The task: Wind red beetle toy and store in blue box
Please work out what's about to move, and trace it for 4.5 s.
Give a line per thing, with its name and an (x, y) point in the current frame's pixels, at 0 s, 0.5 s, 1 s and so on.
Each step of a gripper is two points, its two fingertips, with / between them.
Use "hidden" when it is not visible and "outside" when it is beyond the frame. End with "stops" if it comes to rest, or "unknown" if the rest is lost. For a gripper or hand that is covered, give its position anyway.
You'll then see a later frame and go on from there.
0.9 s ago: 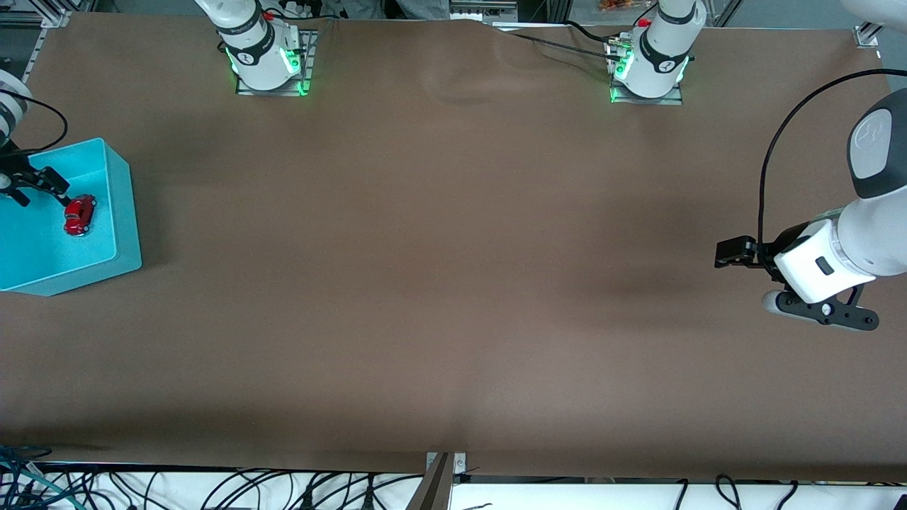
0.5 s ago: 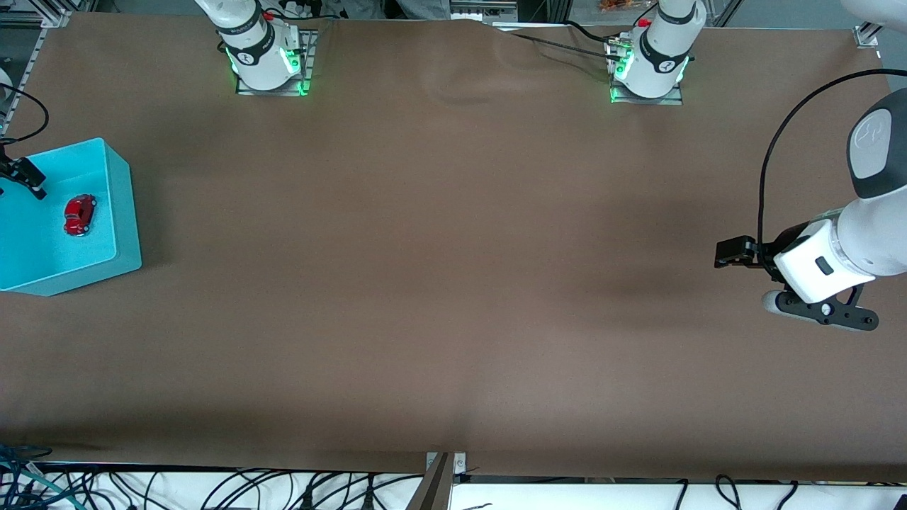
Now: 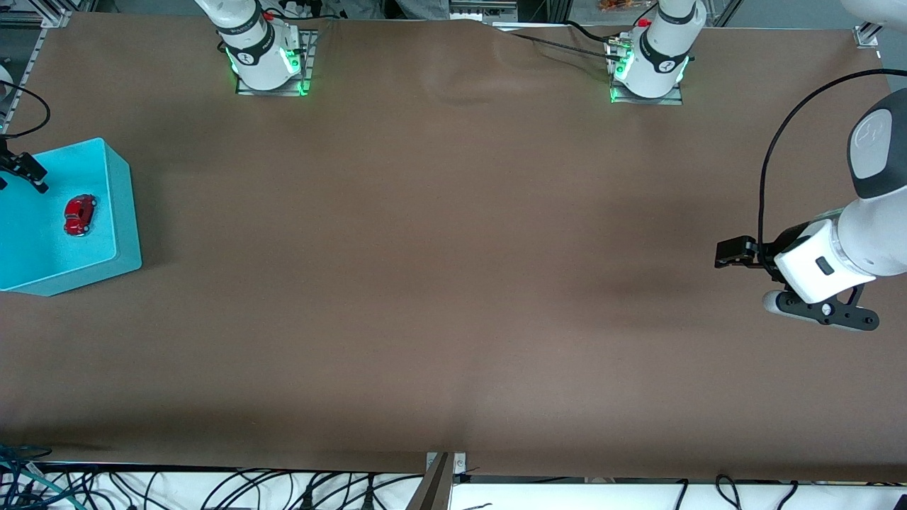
robot's right gripper: (3, 200)/(44, 200) outside outside outside outside outside/(42, 85) (58, 121)/(108, 123) (97, 153)/(148, 157) (102, 175)/(156, 176) (81, 177)/(135, 176)

